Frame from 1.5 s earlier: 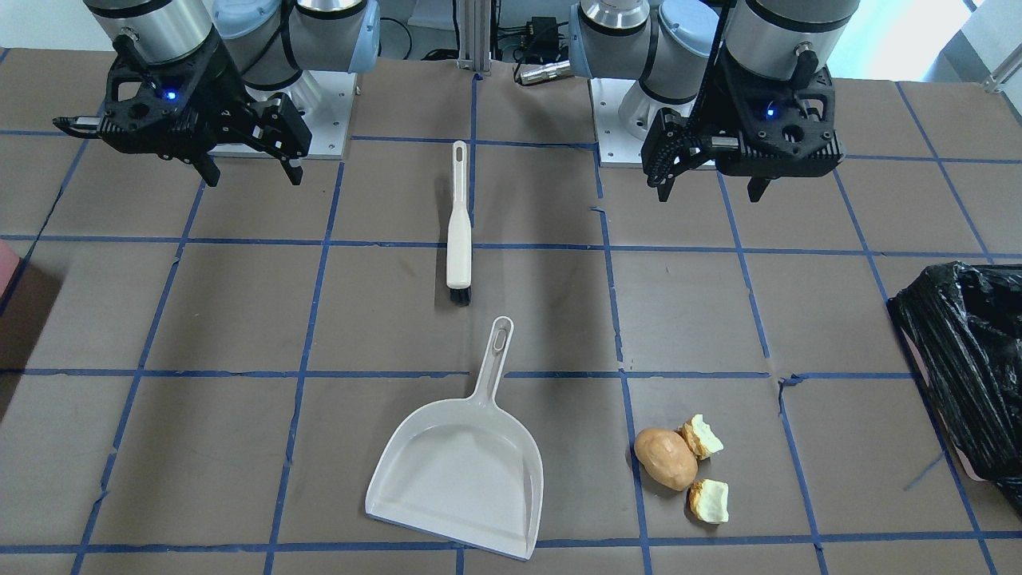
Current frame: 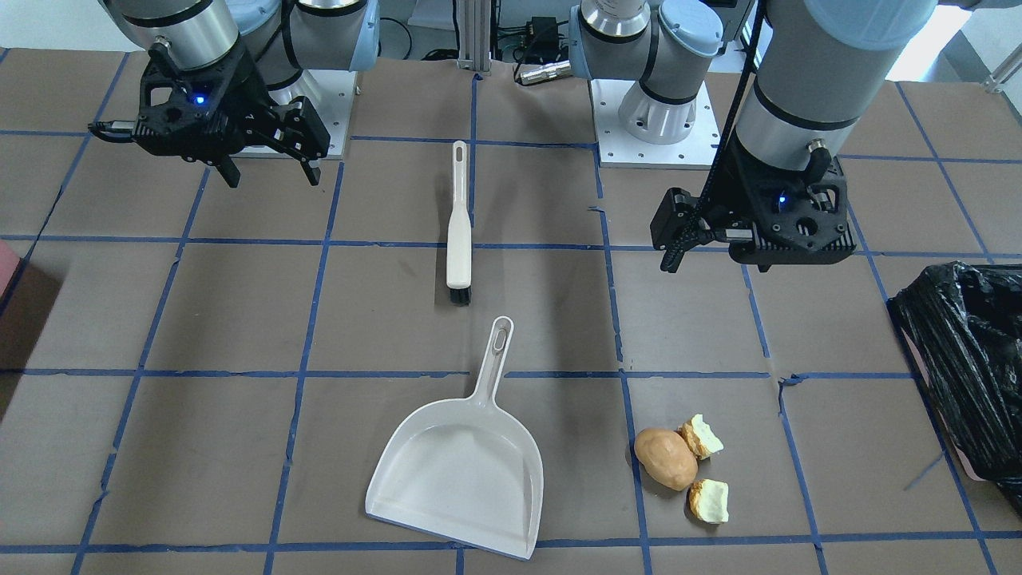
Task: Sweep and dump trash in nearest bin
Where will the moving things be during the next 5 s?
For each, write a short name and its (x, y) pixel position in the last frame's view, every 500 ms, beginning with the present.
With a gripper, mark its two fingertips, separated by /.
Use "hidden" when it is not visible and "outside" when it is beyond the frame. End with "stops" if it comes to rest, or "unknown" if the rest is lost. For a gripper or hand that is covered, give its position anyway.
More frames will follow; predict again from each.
robot's left gripper: (753, 263)/(672, 263) (737, 267)/(658, 266) (723, 287)/(647, 286) (662, 313)/(591, 306) (577, 327)/(513, 312) (551, 345)/(492, 329) (526, 353)/(471, 334) (517, 359)/(467, 341) (505, 357)/(472, 345) (503, 356)/(477, 347) (501, 353)/(481, 347)
robot's right gripper: (313, 181)/(238, 182) (305, 190)/(228, 191) (303, 191)/(226, 191) (307, 191)/(232, 191) (353, 187)/(282, 185) (382, 188)/(318, 184) (427, 193)/(368, 187) (459, 185)/(403, 177) (484, 198)/(431, 191) (485, 198)/(434, 195) (492, 192)/(441, 191)

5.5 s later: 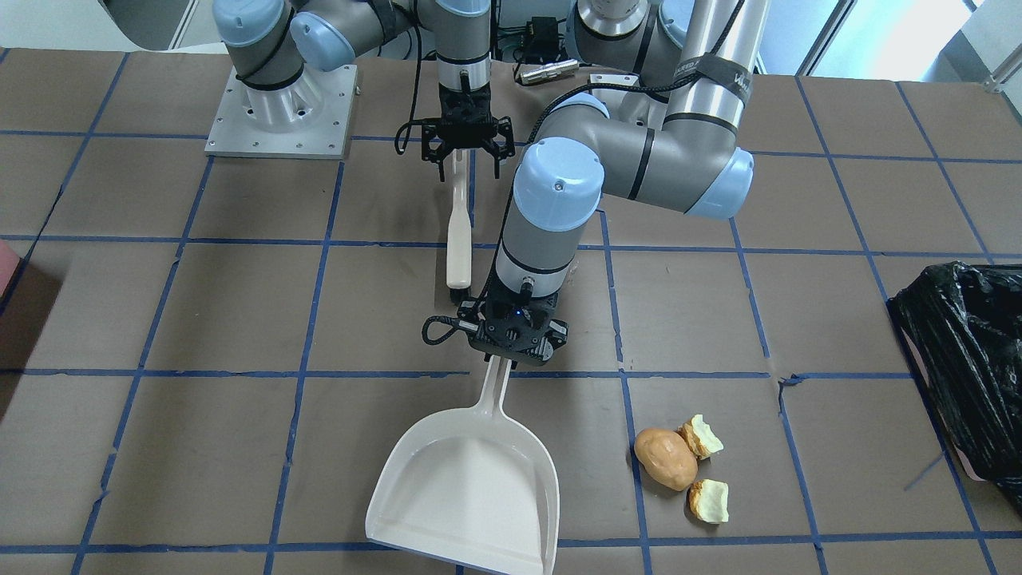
white hand brush with black bristles: (458, 227) (458, 227) (458, 227) (474, 232) (493, 238) (517, 272) (551, 359) (585, 446) (604, 463) (620, 468) (646, 459)
white plastic dustpan: (466, 473) (542, 477) (636, 449) (704, 424) (765, 400) (807, 391) (809, 408) (811, 426) (802, 434) (792, 440) (786, 444)
robot's left gripper: (510, 360)/(489, 354) (578, 358)/(555, 352) (693, 330)/(669, 319) (796, 313)/(774, 299) (873, 304)/(854, 288) (902, 329)/(886, 310) (904, 351)/(890, 331) (923, 379)/(911, 359) (916, 403)/(903, 382) (904, 406)/(892, 385) (896, 404)/(885, 383)
robot's right gripper: (494, 179)/(445, 181) (488, 176)/(439, 179) (485, 178)/(440, 181) (473, 183)/(455, 184) (485, 186)/(470, 187) (514, 208)/(497, 210) (565, 298)/(548, 299) (590, 367)/(571, 368) (597, 407)/(578, 408) (614, 407)/(595, 408) (628, 385)/(611, 387)

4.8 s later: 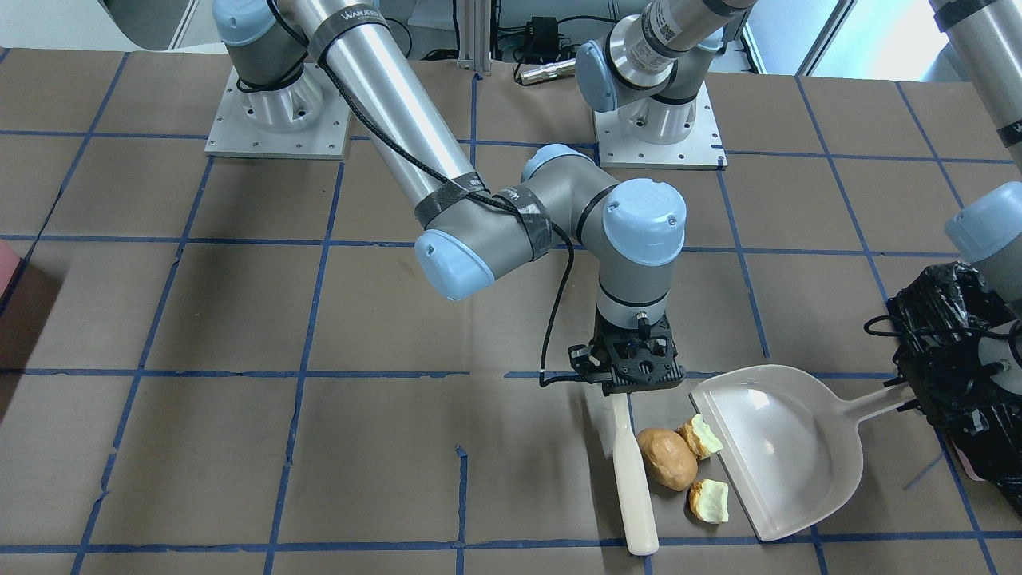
white hand brush with black bristles: (631, 471) (669, 439) (708, 407) (699, 420) (679, 445) (659, 469) (663, 478) (689, 458) (739, 402) (759, 377) (757, 382)
brown potato: (666, 458) (702, 442) (737, 425) (745, 427) (745, 434) (746, 441) (746, 442) (753, 435) (770, 415) hidden hidden
bread chunk: (699, 436) (734, 420) (769, 404) (778, 403) (780, 406) (782, 408) (782, 409) (783, 407) (785, 401) hidden hidden
bread chunk: (709, 502) (721, 499) (732, 496) (729, 491) (722, 486) (715, 480) (714, 479) (714, 479) hidden hidden hidden
robot's right gripper: (624, 393)/(606, 394) (645, 369)/(627, 371) (694, 335)/(677, 336) (742, 300)/(725, 302) (715, 274)/(698, 278) (646, 369)/(628, 371) (643, 412)/(626, 414) (671, 385)/(654, 387) (723, 332)/(706, 334) (748, 296)/(731, 298) (737, 314)/(720, 316)

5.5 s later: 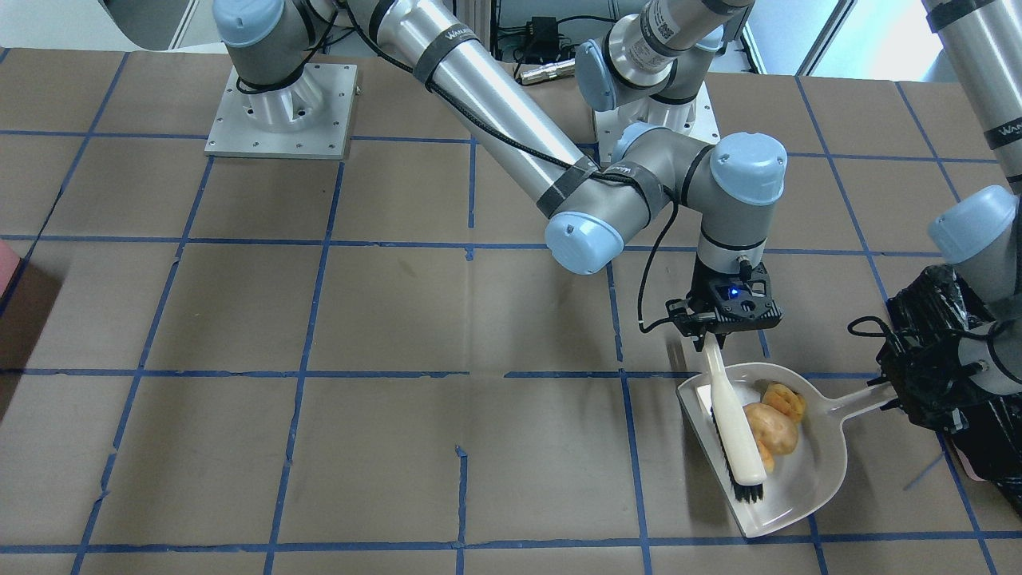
white hand brush with black bristles: (733, 418) (723, 432) (714, 446) (661, 465) (571, 489) (520, 411) (473, 318) (452, 264) (466, 264) (481, 265) (473, 238)
white plastic dustpan: (774, 442) (769, 444) (763, 445) (764, 450) (772, 459) (855, 430) (948, 397) (1006, 362) (1014, 324) (1020, 287) (1020, 284)
brown potato: (768, 426) (762, 433) (755, 439) (757, 447) (767, 454) (853, 430) (949, 401) (1006, 383) hidden hidden (985, 347)
bread chunk: (784, 402) (778, 406) (771, 409) (770, 413) (774, 418) (848, 392) (931, 363) (981, 345) hidden hidden (1014, 272)
bread chunk: (760, 457) (750, 465) (741, 474) (742, 484) (754, 497) hidden hidden hidden hidden hidden hidden
robot's left gripper: (880, 403)/(869, 382) (880, 402)/(869, 382) (870, 405)/(859, 384) (861, 405)/(849, 385) (862, 403)/(849, 383) (915, 384)/(897, 365) (1002, 331)/(981, 316) outside outside outside outside
robot's right gripper: (716, 347)/(699, 349) (708, 357)/(691, 359) (706, 363)/(689, 365) (657, 385)/(639, 387) (568, 404)/(550, 404) (499, 325)/(480, 324) (464, 231)/(446, 230) (454, 176)/(437, 175) (478, 204)/(462, 205) (481, 204)/(466, 205) (470, 180)/(456, 180)

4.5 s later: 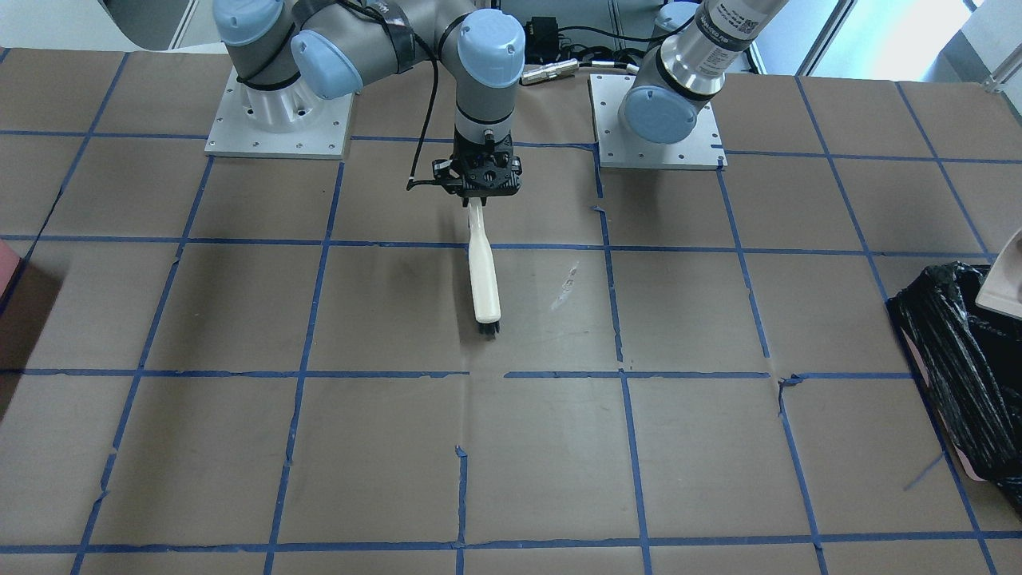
white hand brush with black bristles: (482, 265) (472, 236) (473, 225) (476, 216) (473, 217) (470, 219) stops
white plastic dustpan: (1020, 284) (1020, 284) (1020, 275) (1020, 265) (1020, 254) (1020, 242) (1010, 282) (996, 336) (981, 390) (954, 422) (923, 447)
bread chunk: hidden (1014, 272) (1012, 320) (1009, 374) (1008, 377) (1006, 380) hidden hidden hidden hidden hidden
robot's left gripper: outside outside outside outside outside outside outside outside outside outside/(1015, 313) (996, 349)/(967, 335)
robot's right gripper: (480, 203)/(466, 204) (470, 178)/(455, 178) (476, 162)/(461, 162) (475, 160)/(461, 161) (472, 161)/(458, 162) (469, 162)/(455, 162) (470, 162)/(456, 162) (470, 163)/(456, 163) (471, 163)/(456, 164) (478, 164)/(448, 164) (484, 160)/(430, 159)

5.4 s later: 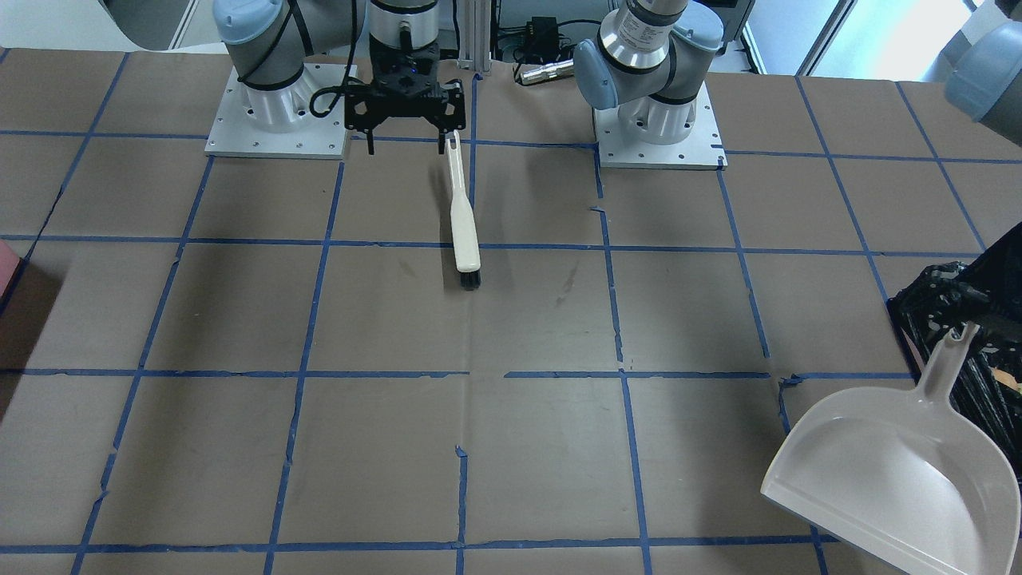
white plastic dustpan: (901, 465) (813, 456) (725, 447) (643, 445) (566, 449) (491, 453) (455, 449) (441, 443) stops
robot's left gripper: (956, 353)/(928, 340) (856, 349)/(830, 339) (760, 331)/(736, 324) (665, 321)/(642, 315) (593, 330)/(571, 322) (537, 343)/(515, 336) (497, 344)/(477, 338) (484, 340)/(464, 334) (542, 347)/(489, 336) (667, 308)/(601, 302) (749, 225)/(676, 217)
robot's right gripper: (438, 153)/(375, 153) (351, 150)/(277, 149) (271, 140)/(189, 135) (258, 174)/(174, 167) (272, 193)/(192, 188) (285, 201)/(207, 198) (295, 200)/(217, 198) stops

